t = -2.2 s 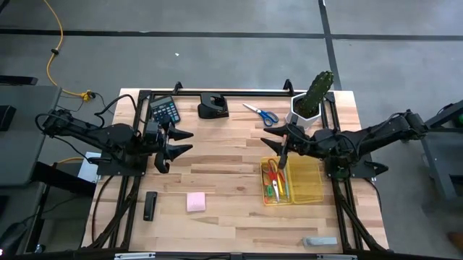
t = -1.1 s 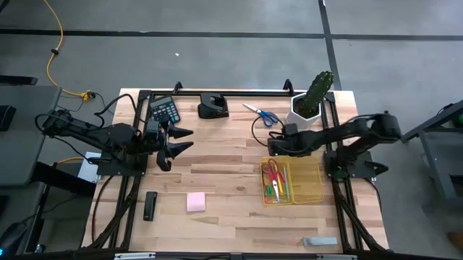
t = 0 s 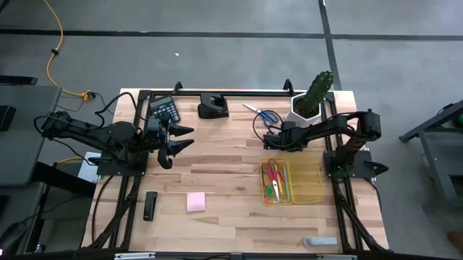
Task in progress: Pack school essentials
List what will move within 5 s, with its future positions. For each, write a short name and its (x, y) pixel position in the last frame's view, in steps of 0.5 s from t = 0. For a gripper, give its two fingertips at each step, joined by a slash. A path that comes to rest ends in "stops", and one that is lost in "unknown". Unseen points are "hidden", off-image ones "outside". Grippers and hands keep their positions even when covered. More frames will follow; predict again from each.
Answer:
small red sharpener: hidden hidden (251, 146) (252, 147) (252, 147) (253, 160) (259, 167) (266, 171) (270, 175) stops
robot's right gripper: (284, 139)/(284, 139) (260, 144)/(260, 144) (248, 147)/(248, 147) (250, 147)/(250, 147) (250, 148)/(250, 148) (247, 154)/(247, 154) (276, 183)/(276, 183) (270, 181)/(270, 181) (268, 181)/(272, 177) (258, 154)/(261, 147) (269, 138)/(271, 126)

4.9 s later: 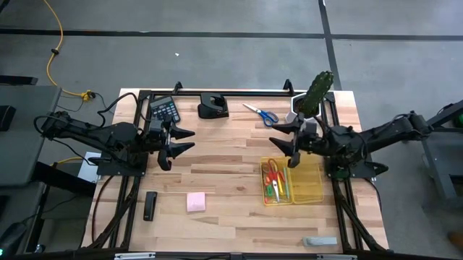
pink sticky note pad: (196, 201) (196, 201) (196, 201) (196, 201) (196, 201) (196, 198) (203, 167) (209, 143) (218, 123) (233, 126) (236, 126)
robot's left gripper: (195, 134)/(195, 143) (196, 136)/(195, 146) (190, 183)/(189, 192) (192, 192)/(191, 200) (192, 193)/(192, 199) (192, 191)/(192, 191) (196, 163)/(196, 163) (192, 123)/(192, 123) (207, 123)/(207, 123) (222, 126)/(222, 126) (225, 126)/(225, 126)
robot's right gripper: (269, 138)/(271, 127) (269, 138)/(271, 127) (268, 139)/(270, 128) (267, 141)/(269, 131) (267, 141)/(269, 131) (267, 139)/(270, 129) (267, 139)/(270, 129) (264, 140)/(266, 130) (253, 139)/(256, 132) (234, 132)/(239, 125) (232, 130)/(235, 126)

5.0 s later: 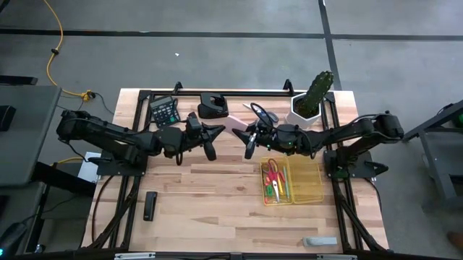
pink sticky note pad: (236, 126) (250, 131) (264, 135) (275, 143) (274, 167) (273, 191) stops
robot's left gripper: (225, 126)/(225, 126) (216, 125)/(219, 130) (190, 128)/(190, 137) (190, 131)/(189, 141) stops
robot's right gripper: (232, 130)/(235, 126) (242, 131)/(242, 131) (270, 140)/(270, 140) (273, 140)/(273, 140) (275, 184)/(275, 184) (275, 193)/(275, 193) (273, 191)/(273, 191) (272, 193)/(274, 192) (274, 199)/(277, 198) (275, 196)/(279, 195) (279, 189)/(284, 187)

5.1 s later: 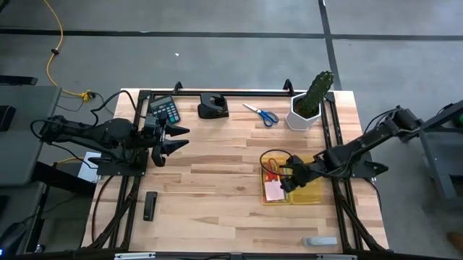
robot's left gripper: (190, 131)/(189, 141) (190, 131)/(189, 141) (189, 130)/(188, 140) (188, 125)/(189, 136) stops
robot's right gripper: (281, 188)/(286, 185) (267, 154)/(270, 147) (259, 141)/(262, 132) (259, 140)/(262, 131) (259, 140)/(262, 132) (249, 129)/(253, 123) (250, 120)/(257, 116) (255, 121)/(261, 118) (258, 122)/(265, 120) (261, 127)/(268, 125) (264, 128)/(264, 128)

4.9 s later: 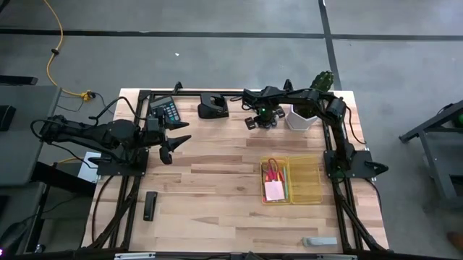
blue-handled scissors: (263, 116) (259, 119) (251, 123) (251, 128) (251, 138) (276, 176) (277, 181) stops
robot's left gripper: (189, 125)/(191, 135) (189, 125)/(191, 136) (190, 129)/(191, 140) (192, 131)/(193, 141) (193, 135)/(192, 145) (193, 131)/(193, 141) (192, 129)/(193, 139) (192, 129)/(193, 139) (192, 129)/(193, 139) (192, 133)/(192, 143) (187, 124)/(186, 134)
robot's right gripper: (263, 128)/(265, 127) (259, 131)/(259, 130) (251, 137)/(251, 137) (251, 145)/(251, 145) (252, 154)/(252, 154) (281, 191)/(281, 191) (277, 196)/(277, 196) (276, 196)/(276, 196) (273, 193)/(276, 194) (270, 180)/(273, 179) (283, 140)/(284, 133)

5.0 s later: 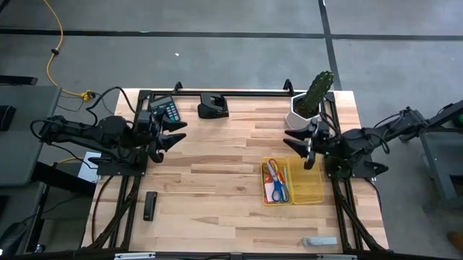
robot's left gripper: (187, 124)/(186, 134) (189, 121)/(191, 131) (193, 129)/(193, 139) (183, 138)/(183, 138) (178, 142)/(178, 142) (183, 146)/(183, 146) stops
robot's right gripper: (283, 140)/(284, 133) (284, 144)/(285, 135) (284, 145)/(285, 136) (284, 144)/(284, 137) (284, 145)/(284, 138) (283, 145)/(284, 139) (299, 148)/(298, 147) (301, 147)/(301, 147) (298, 147)/(298, 147) (294, 146)/(294, 146) (290, 149)/(290, 149)

